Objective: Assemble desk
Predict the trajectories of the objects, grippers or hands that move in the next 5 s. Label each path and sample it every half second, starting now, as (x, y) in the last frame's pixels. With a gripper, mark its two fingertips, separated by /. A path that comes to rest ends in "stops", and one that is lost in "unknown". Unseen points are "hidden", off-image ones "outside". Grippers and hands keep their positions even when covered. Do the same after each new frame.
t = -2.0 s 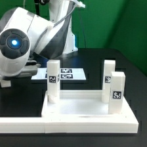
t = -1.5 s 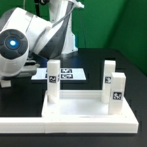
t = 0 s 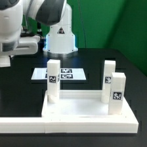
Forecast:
white desk leg: (5, 59) (3, 51) (5, 48) (14, 50) (30, 51) (49, 51) (59, 44) (55, 53) (53, 60) (51, 65) (47, 77)
gripper: outside/(8, 58) outside/(9, 50) outside/(5, 44) (4, 41)/(17, 42) (1, 41)/(14, 44) (29, 51)/(42, 53) (52, 39)/(67, 40) (44, 48)/(58, 48) (50, 51)/(63, 51) (34, 51)/(47, 51) (38, 67)/(51, 67)

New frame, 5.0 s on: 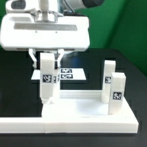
white desk leg: (47, 77) (49, 83) (51, 89) (52, 92) (53, 91) (53, 91) (53, 91) (53, 91) (53, 91) (51, 91) (49, 91)
gripper: (38, 67)/(51, 67) (46, 78)/(59, 78) (46, 83)/(58, 83) (46, 84)/(59, 84) (39, 85)/(65, 84) (38, 85)/(66, 84) (42, 79)/(71, 76) (37, 88)/(65, 84) (37, 87)/(66, 83) (43, 85)/(56, 85) (44, 83)/(53, 86)

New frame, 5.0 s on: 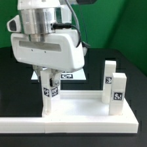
white desk leg: (49, 91) (51, 92) (52, 92) (53, 92) (53, 92) (52, 92) (50, 92) (52, 92) stops
gripper: (44, 83)/(53, 86) (49, 83)/(51, 87) (52, 84)/(50, 88) (49, 82)/(64, 87) (43, 84)/(69, 84) (46, 85)/(62, 86) (47, 85)/(53, 87) (55, 84)/(54, 89) (48, 83)/(63, 89) (41, 84)/(64, 85) (37, 86)/(63, 85)

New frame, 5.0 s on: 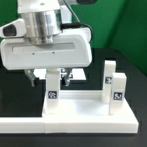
white desk leg: (53, 93) (50, 92) (49, 93) (52, 93) (52, 93) (53, 93) (51, 93) (49, 93) (52, 93) stops
gripper: (37, 86)/(63, 85) (44, 85)/(54, 86) (45, 84)/(46, 88) (48, 84)/(48, 88) (42, 83)/(57, 87) (47, 88)/(74, 87) (46, 87)/(59, 88) (47, 86)/(52, 89) (54, 86)/(52, 90) (47, 86)/(60, 91) (41, 87)/(63, 89)

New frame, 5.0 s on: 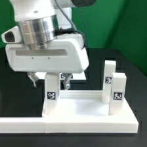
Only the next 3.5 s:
gripper: (41, 87)/(63, 89) (39, 88)/(66, 87) (47, 87)/(58, 88) (52, 87)/(56, 90) (53, 86)/(52, 90) (55, 86)/(52, 91) (56, 86)/(51, 92) (61, 64)/(53, 70)

